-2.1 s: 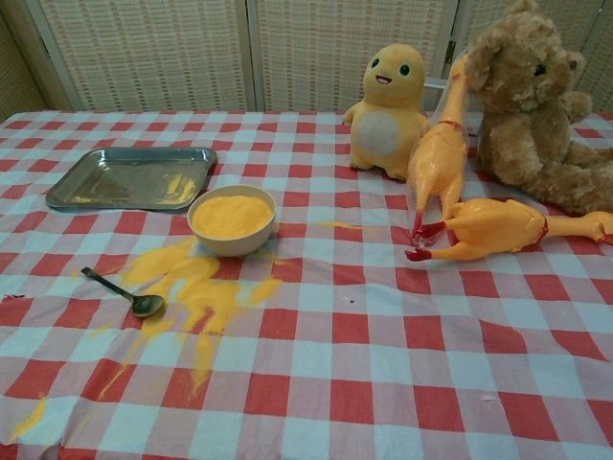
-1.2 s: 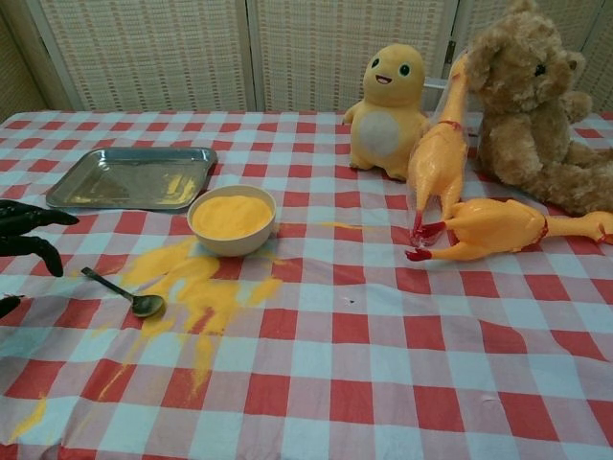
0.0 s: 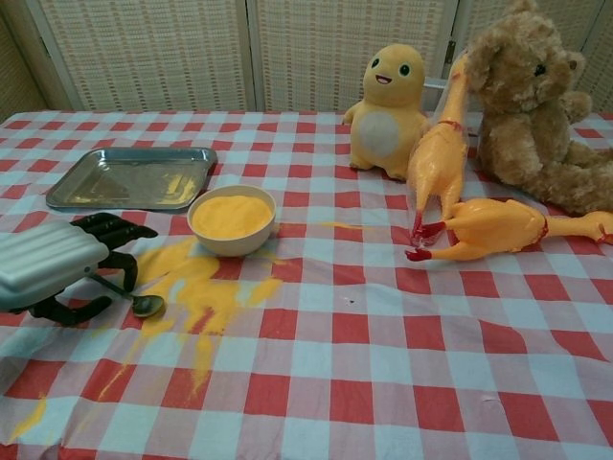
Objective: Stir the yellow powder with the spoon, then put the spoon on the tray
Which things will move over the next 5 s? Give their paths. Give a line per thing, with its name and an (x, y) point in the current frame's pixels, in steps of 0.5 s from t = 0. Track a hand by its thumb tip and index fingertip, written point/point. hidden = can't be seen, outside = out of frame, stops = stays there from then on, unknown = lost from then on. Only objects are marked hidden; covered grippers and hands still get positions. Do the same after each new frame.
dark metal spoon: (125, 294) (117, 300) (113, 302) (106, 289) (108, 235) (147, 194) (192, 217) stops
five-fingered robot hand: (109, 301)/(128, 289) (110, 299)/(119, 295) (107, 301)/(115, 298) (100, 289)/(108, 286) (102, 236)/(111, 233) (147, 186)/(155, 183) (201, 186)/(209, 182) (188, 186)/(199, 177) (131, 203)/(151, 184) (143, 215)/(162, 196) (153, 219)/(170, 203)

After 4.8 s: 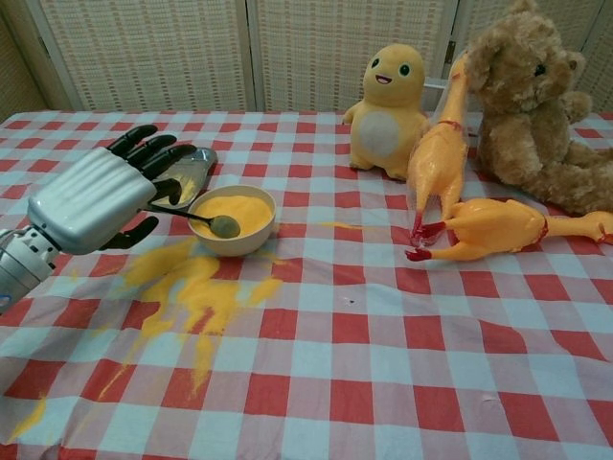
five-fingered robot hand: (155, 220)/(174, 202) (149, 217)/(163, 203) (147, 216)/(156, 206) (146, 216)/(154, 207) (145, 215)/(155, 204) (145, 215)/(151, 207) (144, 213)/(153, 203) (142, 212)/(150, 204) stops

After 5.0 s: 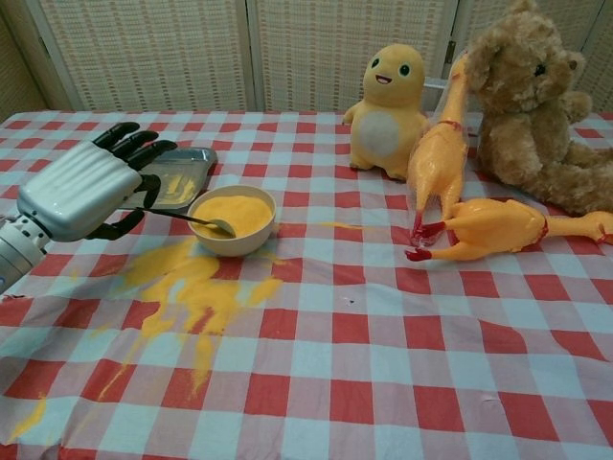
dark metal spoon: (187, 219) (183, 221) (185, 214) (192, 186) (197, 170) (198, 178) (197, 194) (190, 186) (212, 180) (215, 185) (198, 201)
five-fingered robot hand: (142, 213)/(147, 207) (139, 213)/(144, 207) (139, 198)/(144, 193) (146, 165)/(152, 159) (152, 148)/(157, 143) (154, 157)/(159, 151) (151, 175)/(157, 169) (145, 162)/(151, 156) (170, 154)/(175, 148) (171, 162)/(177, 156) (153, 183)/(159, 177)

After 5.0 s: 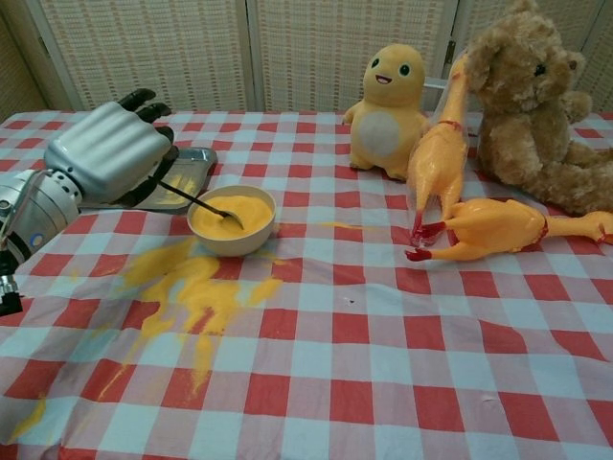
dark metal spoon: (198, 201) (202, 196) (202, 200) (198, 187) (202, 179) (186, 195) (188, 199) (204, 189) (208, 180) (205, 185) (187, 193)
five-fingered robot hand: (153, 183)/(159, 177) (156, 169)/(162, 163) (160, 173)/(166, 168) (158, 163)/(164, 157) (157, 156)/(163, 150) (141, 171)/(147, 166) (149, 177)/(155, 172) (168, 169)/(173, 163) (168, 160)/(173, 154) (165, 166)/(170, 160) (144, 175)/(150, 169)

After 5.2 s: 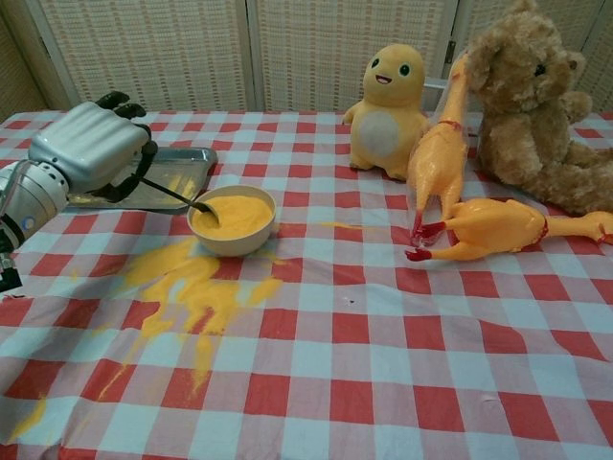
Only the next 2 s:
dark metal spoon: (179, 196) (187, 161) (147, 141) (109, 164) (119, 184)
five-fingered robot hand: (135, 179)/(141, 173) (140, 148)/(146, 143) (102, 135)/(107, 130) (66, 159)/(71, 155) (77, 177)/(94, 146)

